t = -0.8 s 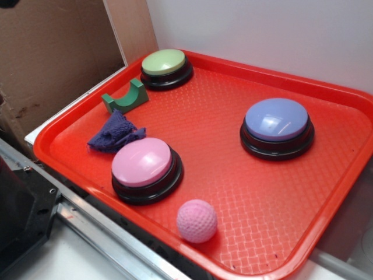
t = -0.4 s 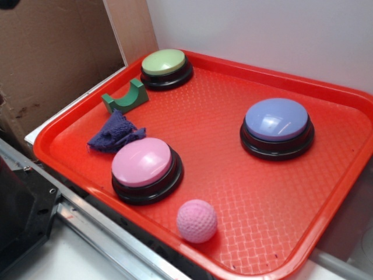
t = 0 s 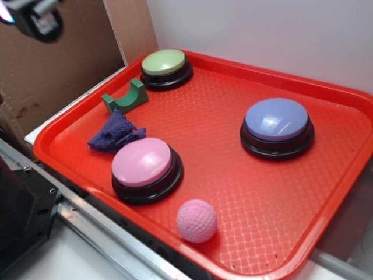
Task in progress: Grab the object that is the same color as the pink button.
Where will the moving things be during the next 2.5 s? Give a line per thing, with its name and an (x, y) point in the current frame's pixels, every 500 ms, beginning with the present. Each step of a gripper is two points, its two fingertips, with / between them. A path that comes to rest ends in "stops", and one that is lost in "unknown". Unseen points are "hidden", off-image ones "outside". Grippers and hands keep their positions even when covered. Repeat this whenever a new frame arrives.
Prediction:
robot's right gripper: (22, 19)/(52, 32) (123, 97)/(158, 112) (179, 180)/(220, 206) (196, 220)/(243, 252) (193, 223)/(229, 241) (195, 225)/(223, 238)

